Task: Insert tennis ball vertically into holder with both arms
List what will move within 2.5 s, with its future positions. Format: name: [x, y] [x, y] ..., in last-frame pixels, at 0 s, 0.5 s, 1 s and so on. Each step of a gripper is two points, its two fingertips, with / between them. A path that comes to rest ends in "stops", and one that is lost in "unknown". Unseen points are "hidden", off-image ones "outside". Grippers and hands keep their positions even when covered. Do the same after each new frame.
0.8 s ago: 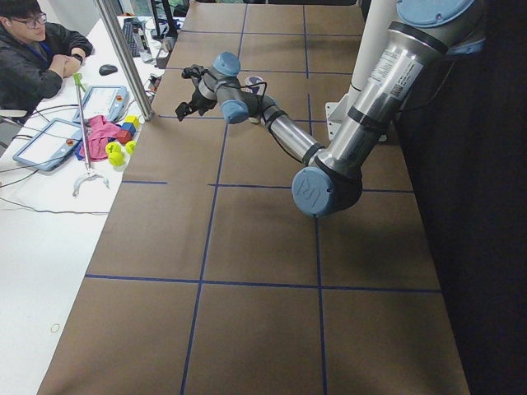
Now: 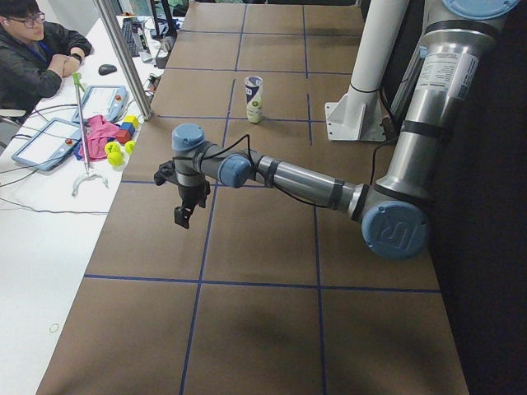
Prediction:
robot's left gripper: [187, 225]/[202, 207] [226, 282]/[233, 255] [238, 288]/[243, 259] [243, 283]/[248, 254] stops

